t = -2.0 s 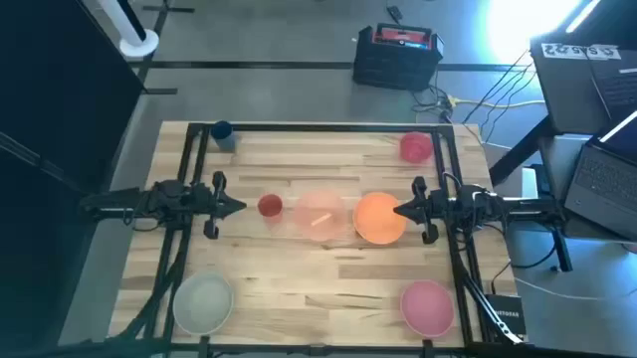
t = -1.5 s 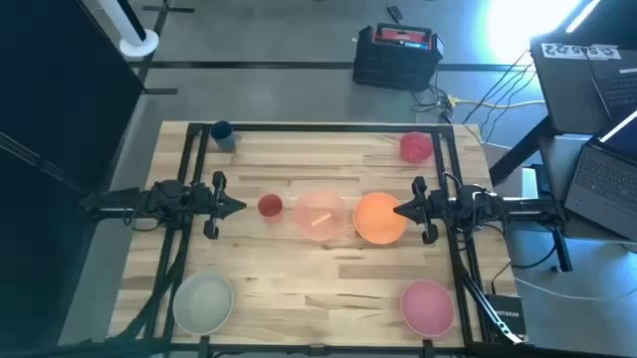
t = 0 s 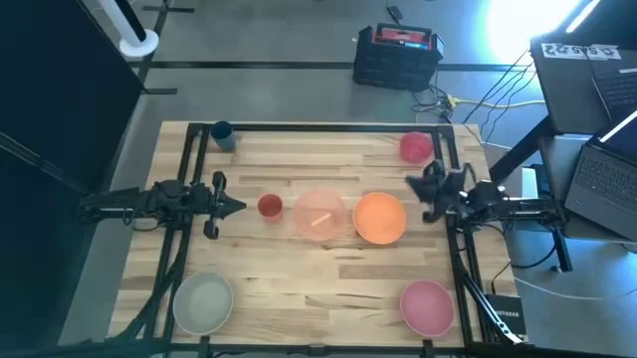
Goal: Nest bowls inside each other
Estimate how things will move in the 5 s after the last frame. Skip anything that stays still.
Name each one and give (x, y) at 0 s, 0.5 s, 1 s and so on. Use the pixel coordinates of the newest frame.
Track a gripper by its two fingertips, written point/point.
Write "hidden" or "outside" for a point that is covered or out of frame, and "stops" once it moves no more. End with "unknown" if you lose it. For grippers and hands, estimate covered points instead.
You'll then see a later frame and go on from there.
orange bowl: (379, 218) (379, 218) (379, 218) (377, 218) (373, 217) (361, 211) (320, 202) (318, 215) stops
robot's left gripper: (246, 206)/(246, 206) (246, 204)/(246, 204) (241, 194)/(241, 194) (241, 194)/(241, 194) (243, 195)/(243, 195) (243, 196)/(243, 196) (243, 196)/(243, 196) (243, 196)/(243, 196) (243, 196)/(243, 196) (226, 237)/(223, 242) (222, 267)/(219, 272)
robot's right gripper: (406, 177)/(406, 177) (405, 164)/(405, 164) (396, 181)/(398, 178) (383, 197)/(388, 190) (387, 205)/(391, 199) (371, 193)/(371, 193) (331, 188)/(331, 188) (329, 197)/(330, 196) (328, 201)/(334, 191) (336, 177)/(340, 162) (354, 171)/(359, 156)

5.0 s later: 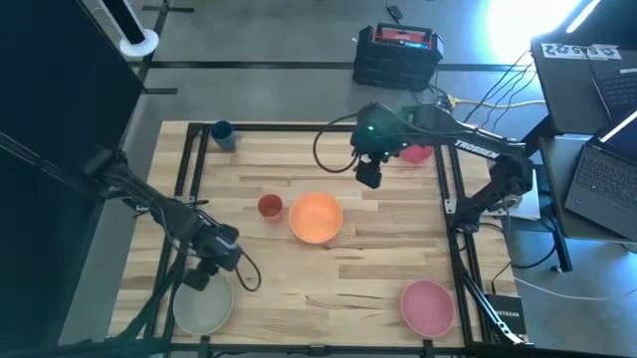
gray bowl: (203, 303) (203, 303) (203, 303) (249, 263) (295, 223) (313, 214) (313, 221) stops
pink bowl: (427, 308) (427, 308) (427, 308) (427, 308) (427, 308) (427, 308) (427, 308) (427, 308) (427, 308) (422, 307) (414, 305)
robot's left gripper: (222, 267)/(219, 272) (223, 274)/(220, 279) (223, 273)/(220, 278) (240, 259)/(240, 259) (308, 178)/(308, 178) (315, 194)/(315, 194) (315, 196)/(314, 199) (309, 175)/(308, 183) (281, 190)/(278, 201) (274, 190)/(273, 200) (273, 190)/(272, 200)
robot's right gripper: (354, 171)/(359, 156) (357, 172)/(361, 156) (357, 172)/(361, 156) (377, 178)/(382, 162) (368, 213)/(375, 199) (375, 211)/(383, 199) (380, 206)/(388, 194) (382, 213)/(388, 200) (423, 275)/(421, 257) (428, 290)/(426, 272) (427, 293)/(427, 287)

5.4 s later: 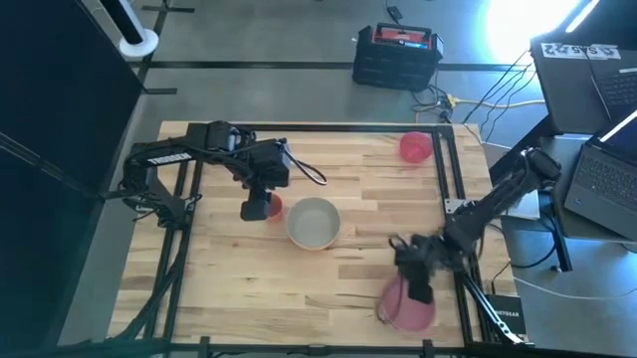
pink bowl: (408, 303) (345, 213) (316, 216) (314, 223) stops
small red bowl: (416, 148) (416, 148) (416, 148) (416, 148) (416, 148) (416, 148) (416, 148) (416, 148) (408, 148) (348, 184) (323, 208)
robot's left gripper: (273, 190)/(272, 200) (261, 182)/(260, 193) (249, 175)/(249, 186) (248, 174)/(248, 185) stops
robot's right gripper: (406, 280)/(406, 280) (348, 209)/(348, 209) (322, 200)/(322, 200) (319, 207)/(320, 204) (335, 196)/(338, 183) (384, 163)/(394, 153) (397, 149)/(409, 142) (396, 155)/(406, 149) (395, 159)/(395, 159) (346, 191)/(346, 191) (313, 226)/(313, 226)

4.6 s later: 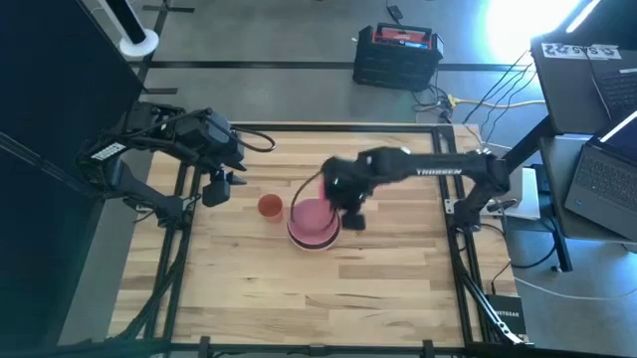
small red bowl: (336, 191) (320, 212) (314, 221) stops
dark blue cup: hidden hidden hidden hidden hidden hidden hidden (224, 136) (224, 136) (245, 155) hidden
robot's left gripper: (245, 170)/(245, 181) (245, 170)/(245, 181) (245, 170)/(245, 181) (245, 170)/(245, 181) (245, 173)/(244, 184) (231, 146)/(237, 154) (222, 132)/(228, 138) (225, 130)/(230, 136) (231, 140)/(232, 141) (241, 152)/(241, 152) (262, 205)/(262, 205)
robot's right gripper: (338, 207)/(338, 207) (309, 229)/(309, 229) (309, 232)/(309, 232) (309, 241)/(312, 232) (320, 201)/(325, 186) (350, 187)/(357, 170) (366, 179)/(373, 162) (367, 175)/(376, 158) (367, 175)/(376, 159) (378, 214)/(387, 199) (399, 249)/(408, 236)

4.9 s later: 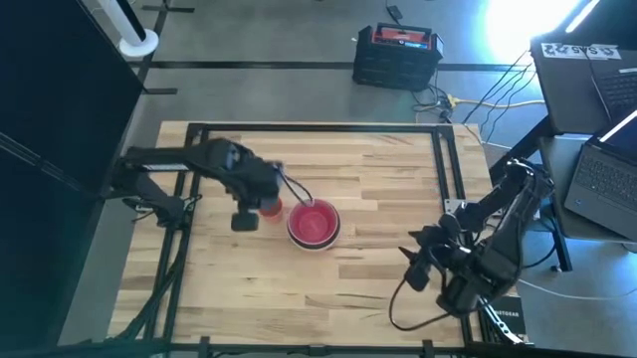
robot's left gripper: (260, 194)/(260, 194) (265, 205)/(265, 205) (265, 209)/(265, 209) (267, 211)/(267, 211) (267, 210)/(267, 211) (268, 205)/(267, 211) (269, 210)/(268, 216) (269, 237)/(268, 242) (263, 218)/(263, 218) (240, 171)/(240, 171) (233, 172)/(233, 172)
robot's right gripper: (395, 244)/(404, 231) (398, 252)/(406, 239) (397, 253)/(406, 240) (397, 252)/(406, 240) (398, 253)/(406, 240) (398, 253)/(406, 240) (397, 254)/(406, 240) (388, 261)/(394, 245) (378, 204)/(379, 201) (441, 145)/(441, 145) (439, 161)/(439, 161)

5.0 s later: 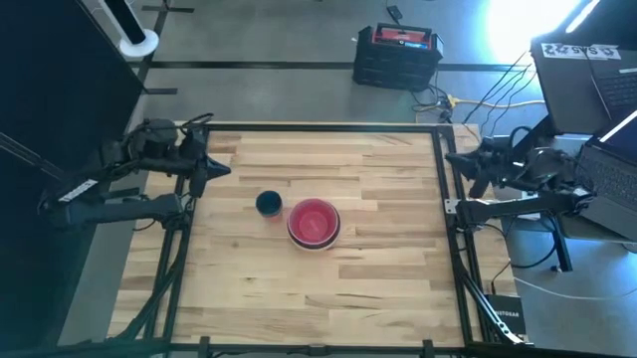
robot's left gripper: (233, 172)/(233, 172) (240, 187)/(240, 187) (242, 187)/(242, 187) (243, 186)/(243, 186) (243, 186)/(243, 186) (242, 187)/(242, 187) (246, 181)/(246, 181) (258, 187)/(258, 187) (244, 191)/(244, 191) (244, 196)/(244, 196) (246, 197)/(246, 197)
robot's right gripper: (439, 161)/(439, 161) (432, 190)/(432, 190) (420, 191)/(420, 191) (407, 204)/(407, 204) (395, 208)/(395, 208) (393, 203)/(393, 203) stops

